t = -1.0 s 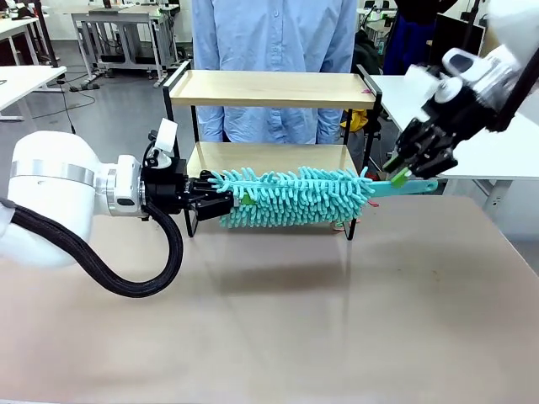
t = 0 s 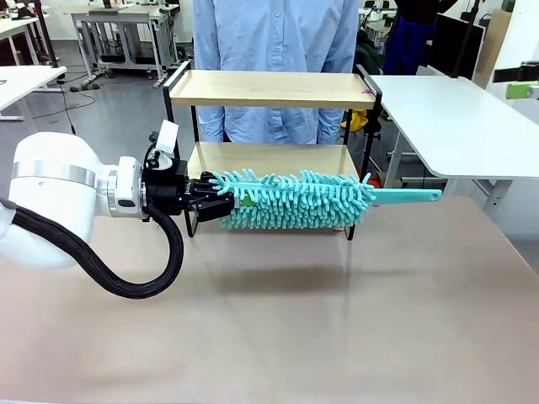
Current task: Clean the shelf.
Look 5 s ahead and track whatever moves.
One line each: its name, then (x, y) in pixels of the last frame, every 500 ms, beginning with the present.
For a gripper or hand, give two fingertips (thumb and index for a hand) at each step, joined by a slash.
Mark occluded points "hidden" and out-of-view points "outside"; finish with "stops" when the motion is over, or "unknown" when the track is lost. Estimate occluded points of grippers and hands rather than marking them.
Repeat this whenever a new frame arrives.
turquoise microfiber duster: (310, 199) (264, 115) (212, 49) (137, 57) (62, 64) (55, 111) (72, 137) (74, 139) (76, 138) stops
robot's left gripper: (255, 200)/(255, 195) (239, 153)/(238, 149) (152, 36)/(151, 35) (15, 1)/(9, 1) (2, 48)/outside (30, 117)/(23, 118) (56, 143)/(49, 145) (55, 142)/(48, 144) (55, 142)/(49, 144) (55, 142)/(49, 144) (61, 141)/(42, 145)

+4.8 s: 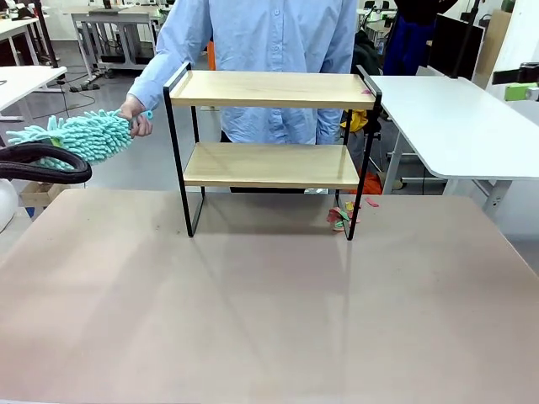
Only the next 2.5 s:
turquoise microfiber duster: (79, 139) (81, 141) (87, 144) (90, 140) (81, 132) (66, 125)
human hand: (129, 118)/(132, 136) (131, 119)/(135, 135) (134, 118)/(138, 134) (139, 116)/(143, 132) (132, 113)/(137, 127) (116, 109)/(122, 123)
robot's left gripper: (56, 142)/(50, 144) (63, 137)/(32, 145) outside outside stops

